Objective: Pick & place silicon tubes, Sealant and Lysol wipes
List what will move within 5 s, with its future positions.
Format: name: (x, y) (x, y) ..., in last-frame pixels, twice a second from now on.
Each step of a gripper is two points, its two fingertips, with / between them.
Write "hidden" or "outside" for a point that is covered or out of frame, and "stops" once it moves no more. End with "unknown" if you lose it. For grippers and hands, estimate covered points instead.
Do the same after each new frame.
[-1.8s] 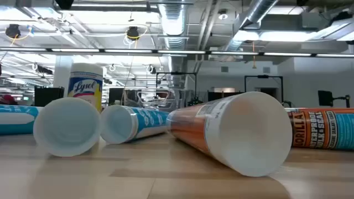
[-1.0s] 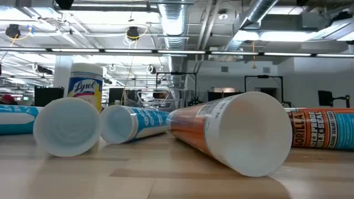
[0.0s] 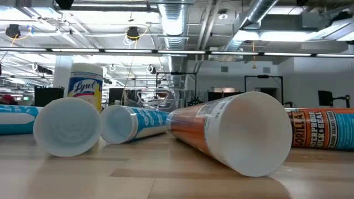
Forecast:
robot's left gripper: outside outside outside outside (87, 31)/(87, 31) (86, 42)/(86, 42) (86, 42)/(86, 42) (86, 42)/(86, 42) (86, 43)/(86, 43) (85, 43)/(85, 43) (85, 47)/(85, 47)
robot's right gripper: outside outside outside outside (300, 9)/(300, 9) (299, 44)/(299, 44) (300, 54)/(300, 54) (294, 64)/(294, 64) (297, 65)/(297, 65) (321, 74)/(325, 77) (312, 75)/(334, 85)

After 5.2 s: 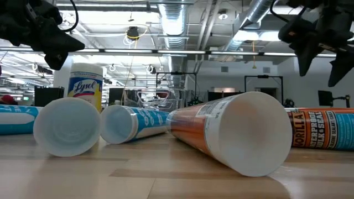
orange Gorilla sealant tube: hidden hidden hidden (336, 116) (336, 84) (291, 58) (259, 80) hidden hidden hidden hidden
robot's right gripper: (305, 78)/(331, 87) (305, 103)/(336, 106) (306, 127)/(338, 125) (320, 138)/(345, 136) (334, 99)/outside (275, 60)/(292, 63) (243, 85)/(256, 86) (245, 109)/(258, 107) (245, 119)/(258, 115) (248, 114)/(262, 109) (249, 71)/(256, 69)

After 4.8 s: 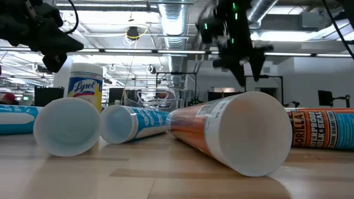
orange Gorilla sealant tube: (325, 129) (325, 129) (325, 129) (325, 129) (325, 129) (325, 129) (296, 114) (268, 100) (240, 86) (237, 92) (236, 99)
orange Gorilla sealant tube: (228, 132) (228, 132) (228, 132) (228, 132) (228, 132) (228, 132) (229, 132) (231, 132) (232, 132) (235, 132) (236, 132)
robot's right gripper: (245, 86)/(257, 80) (289, 46)/(289, 53) (334, 32)/(323, 44) (324, 70)/(312, 80) (321, 123)/(308, 123) (319, 146)/(310, 145) (300, 129)/(302, 131) (235, 48)/(246, 57) (221, 83)/(232, 85) (222, 104)/(233, 104) (221, 102)/(232, 102)

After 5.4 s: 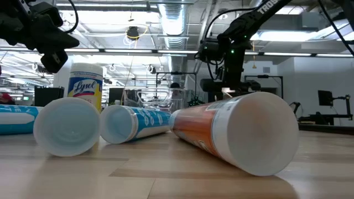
orange Gorilla sealant tube: (236, 107) hidden hidden hidden hidden hidden hidden hidden hidden hidden (242, 119)
orange Gorilla sealant tube: (233, 132) (234, 132) (234, 132) (233, 132) (234, 132) (236, 131) (236, 132) (246, 131) (251, 121) (235, 104) (220, 90)
blue and white silicone tube: (136, 124) (136, 124) (136, 124) (136, 124) (136, 124) (136, 124) (130, 124) (121, 123) (120, 123) (125, 123) (130, 123)
blue and white silicone tube: (67, 127) (67, 127) (67, 127) (67, 127) (67, 127) (67, 127) (62, 127) (49, 127) (47, 127) (55, 127) (64, 127)
robot's right gripper: (221, 109)/(233, 108) (220, 108)/(233, 108) (204, 71)/(217, 74) (228, 37)/(245, 51) (199, 30)/(230, 56) (192, 107)/(228, 120) (183, 136)/(218, 146) (209, 148)/(236, 149) (206, 82)/(225, 88) (212, 61)/(224, 63) (207, 92)/(217, 91)

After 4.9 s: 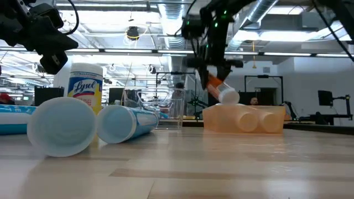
orange Gorilla sealant tube: (220, 89) (222, 99) (221, 103) (222, 106) (223, 109) (225, 118) stops
blue and white silicone tube: (129, 123) (133, 124) (137, 124) (141, 124) (144, 124) stops
blue and white silicone tube: (63, 127) (72, 127) (76, 127) stops
robot's left gripper: (78, 46)/(78, 46) (78, 46)/(78, 46) (78, 46)/(78, 46) (78, 46)/(78, 46) (78, 46)/(78, 46) (78, 46)/(78, 46) (78, 45)/(78, 45) (69, 26)/(69, 26) (89, 29)/(89, 29) (64, 44)/(64, 44) (25, 65)/(25, 65)
robot's right gripper: (206, 89)/(217, 88) (208, 101)/(219, 99) (207, 101)/(220, 99) (209, 102)/(222, 100) (209, 102)/(222, 100) (207, 102)/(225, 99) (198, 68)/(218, 70) (216, 56)/(238, 57) (219, 32)/(235, 35) outside/(244, 3) outside/(256, 12)

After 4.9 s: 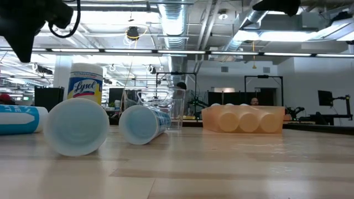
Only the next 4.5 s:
blue and white silicone tube: (18, 120) (18, 120) (18, 120) (18, 120) (18, 120) (18, 120) (19, 120) (21, 120) (26, 120) (31, 121)
robot's left gripper: (28, 63)/(28, 63) (11, 71)/(11, 71) (7, 78)/(7, 78) outside outside outside/(0, 83) outside outside outside (12, 130)/(22, 131)
robot's right gripper: outside/(254, 10) (260, 5)/(258, 28) outside/(259, 22) outside/(260, 21) outside/(260, 21) outside/(260, 21) outside/(260, 21) outside/(259, 18) stops

